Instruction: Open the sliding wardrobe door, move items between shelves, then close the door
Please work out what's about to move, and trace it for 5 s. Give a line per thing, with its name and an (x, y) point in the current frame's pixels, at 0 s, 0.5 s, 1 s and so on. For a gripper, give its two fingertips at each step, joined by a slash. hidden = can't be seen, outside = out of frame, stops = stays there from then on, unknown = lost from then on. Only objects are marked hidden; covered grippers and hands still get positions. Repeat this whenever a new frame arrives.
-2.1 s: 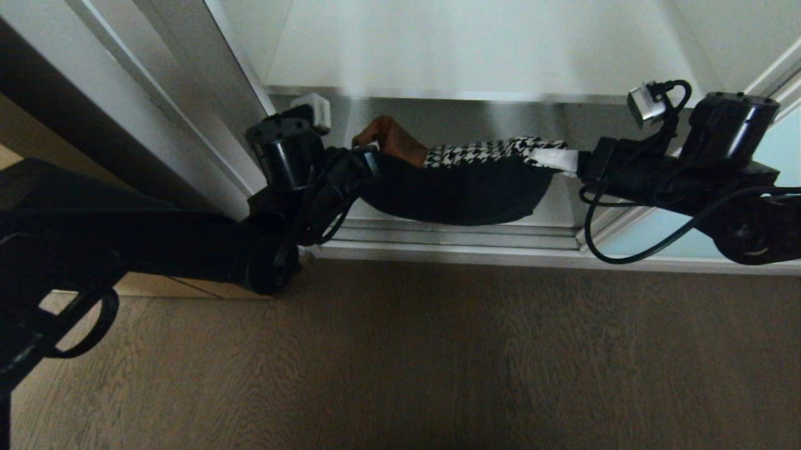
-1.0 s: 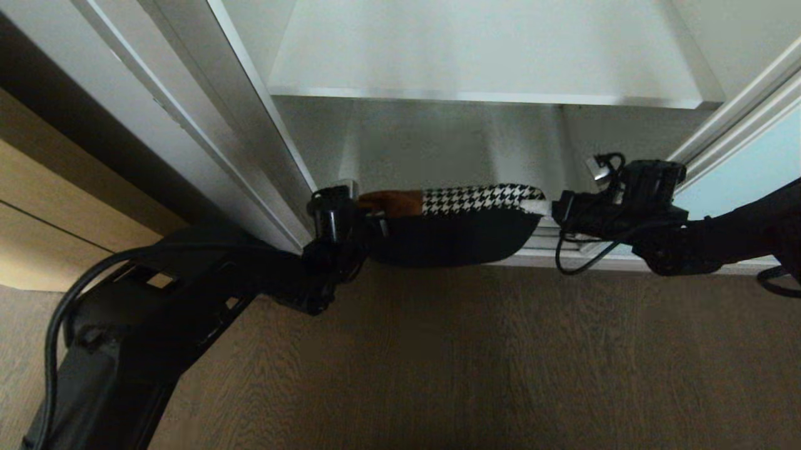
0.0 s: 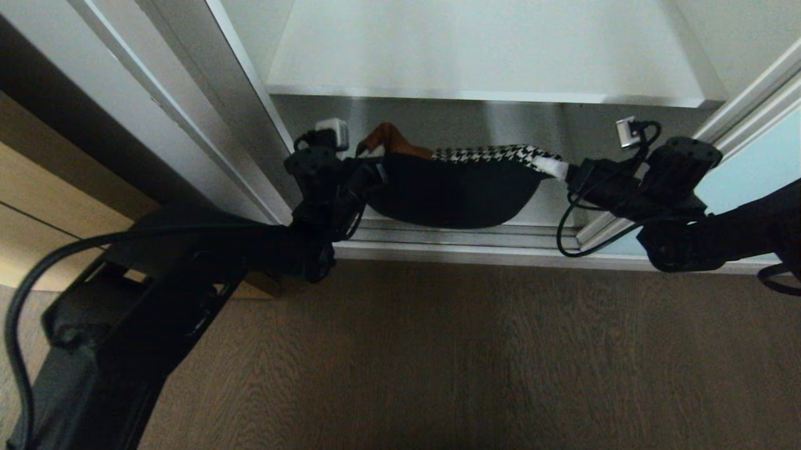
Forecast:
brown and houndstooth patchwork cushion: (456, 180) (451, 201) (447, 200) (442, 205) stops
light blue sliding wardrobe door: (736, 202) (736, 202) (736, 202) (736, 202) (736, 202) (736, 204) (736, 234) (733, 288) (733, 289) (731, 306) (731, 310)
robot's left gripper: (376, 153)/(378, 153) (384, 235)/(385, 234) (373, 262)/(375, 262) (369, 259)/(371, 259) (366, 252)/(368, 252) (367, 258)/(368, 258) stops
robot's right gripper: (537, 160)/(538, 160) (522, 216)/(524, 217) (520, 228)/(521, 230) (515, 240)/(516, 241) (513, 247)/(514, 249) stops

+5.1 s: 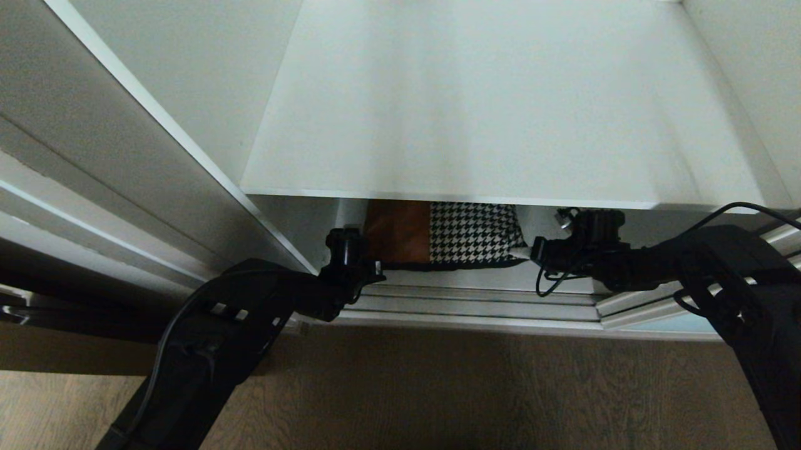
brown and houndstooth patchwork cushion: (444, 209) (444, 209) (444, 209) (444, 210) (444, 210) (444, 210) (444, 210) (444, 206) (442, 185) (441, 170) (441, 167)
light blue sliding wardrobe door: (731, 310) (731, 310) (731, 310) (731, 310) (731, 310) (731, 310) (731, 310) (731, 303) (733, 268) (733, 237) (733, 231)
robot's left gripper: (365, 262)/(366, 262) (355, 258)/(376, 258) (352, 261)/(384, 261) (354, 259)/(392, 260) (357, 259)/(398, 261) (366, 261)/(396, 263) (378, 251)/(378, 251) (373, 252)/(374, 252) (368, 249)/(368, 250) (367, 247)/(368, 247) (344, 224)/(345, 224)
robot's right gripper: (512, 253)/(514, 254) (512, 253)/(514, 254) (512, 255)/(514, 256) (508, 252)/(518, 259) (508, 254)/(526, 267) (516, 264)/(537, 278) (536, 278)/(537, 278) (546, 284)/(546, 284) (549, 288)/(549, 289) (553, 290)/(553, 291) (568, 291)/(569, 291)

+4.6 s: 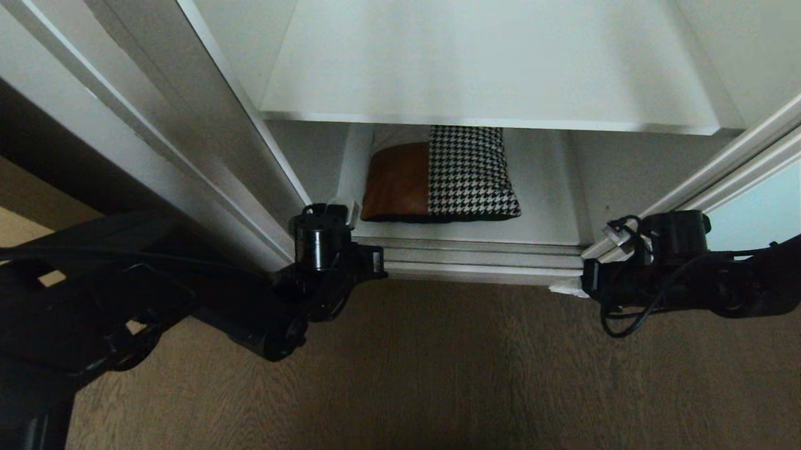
robot's left gripper: (366, 245)/(367, 245) (336, 221)/(337, 221) (271, 217)/(272, 217) (133, 225)/(135, 225) outside outside outside outside stops
robot's right gripper: (555, 289)/(555, 290) (573, 291)/(573, 292) (608, 303)/(609, 304) (648, 325)/(649, 325) (678, 357)/(679, 357) (692, 361)/(692, 361) (684, 376)/(684, 375) (679, 379)/(680, 379) (682, 390)/(682, 390) (725, 373)/(726, 372) outside

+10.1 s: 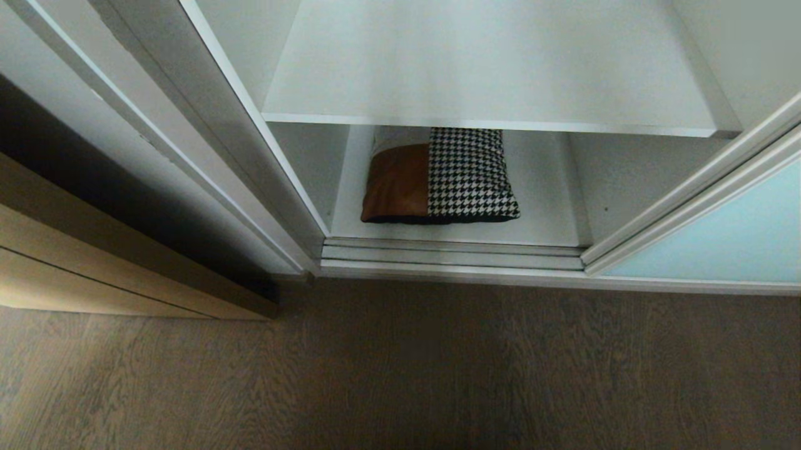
light blue sliding wardrobe door: (733, 231) (733, 231) (733, 231) (733, 231) (733, 231) (733, 231) (732, 230) (730, 227) (728, 225) (714, 204) (693, 171)

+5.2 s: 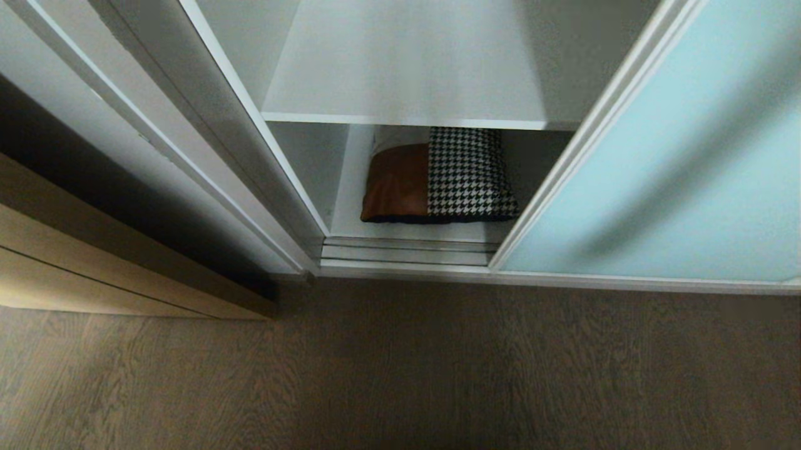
light blue sliding wardrobe door: (685, 157) (653, 149) (629, 143) (609, 139) (595, 135) stops

